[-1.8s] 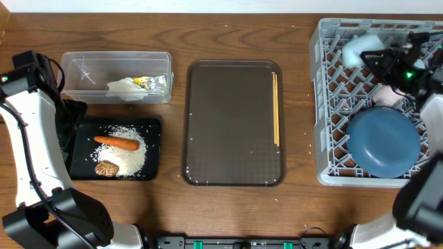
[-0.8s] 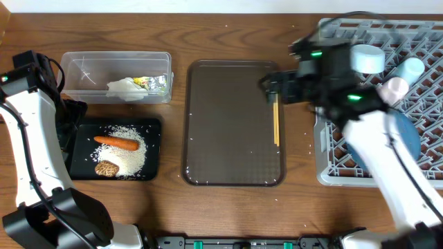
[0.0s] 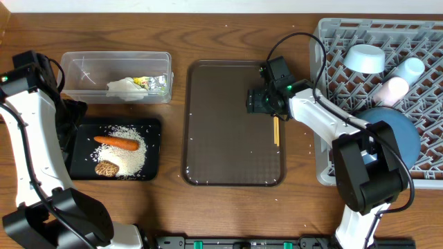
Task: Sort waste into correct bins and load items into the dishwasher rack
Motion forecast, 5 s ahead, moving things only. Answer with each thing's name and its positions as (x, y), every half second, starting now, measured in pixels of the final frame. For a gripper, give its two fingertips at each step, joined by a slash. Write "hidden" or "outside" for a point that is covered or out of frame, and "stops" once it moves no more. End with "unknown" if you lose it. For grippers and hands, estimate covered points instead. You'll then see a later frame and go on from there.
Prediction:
robot's right gripper: (248, 103)/(271, 105) (254, 105)/(276, 107) (250, 106)/(273, 107) (250, 108)/(273, 109) (249, 108)/(273, 109) (253, 109)/(278, 111) (254, 108)/(278, 109) (252, 107)/(275, 108) (251, 106)/(275, 108) (251, 108)/(274, 110) (261, 106)/(266, 106)

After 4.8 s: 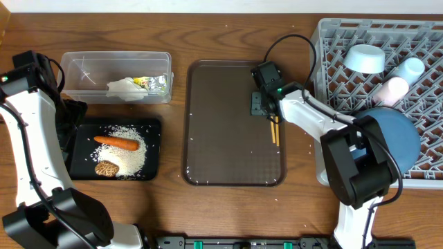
wooden chopstick: (270, 107) (265, 108) (259, 110) (296, 90) (337, 67) (333, 72) (329, 76) stops
robot's right gripper: (256, 106)/(269, 107) (262, 106)/(263, 106) (258, 108)/(258, 108) (278, 82)/(278, 82) (341, 64)/(341, 64) (335, 65)/(336, 66) (316, 65)/(342, 69) (258, 82)/(283, 79) (251, 102)/(275, 102) (253, 108)/(277, 109) (260, 110)/(268, 110)

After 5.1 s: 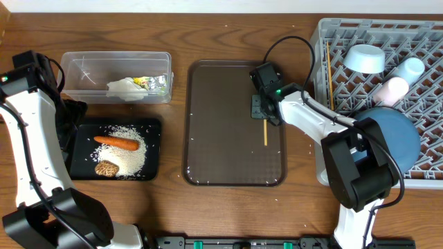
wooden chopstick: (264, 109) (260, 108) (293, 79) (333, 59) (330, 75) stops
robot's right gripper: (263, 109)/(264, 109) (260, 110)/(260, 110) (286, 70)/(286, 70) (341, 57)/(341, 57) (327, 64)/(349, 68) (334, 69)/(360, 74) (326, 125)/(352, 131) (326, 136)/(357, 151) (326, 138)/(357, 153) (330, 142)/(360, 158) (331, 137)/(358, 147)

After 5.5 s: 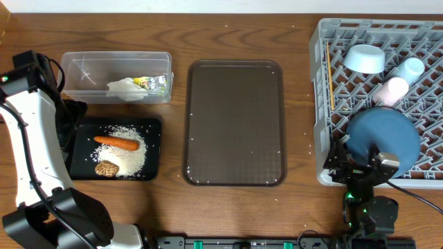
robot's left gripper: (61, 157)/(76, 123) (61, 157)/(76, 123) (61, 157)/(76, 123) (61, 157)/(76, 123) (66, 154)/(81, 121) (111, 131)/(134, 103) (99, 170)/(124, 143) (101, 150)/(134, 135) (117, 143)/(150, 135) (121, 142)/(155, 137) (115, 144)/(149, 138)

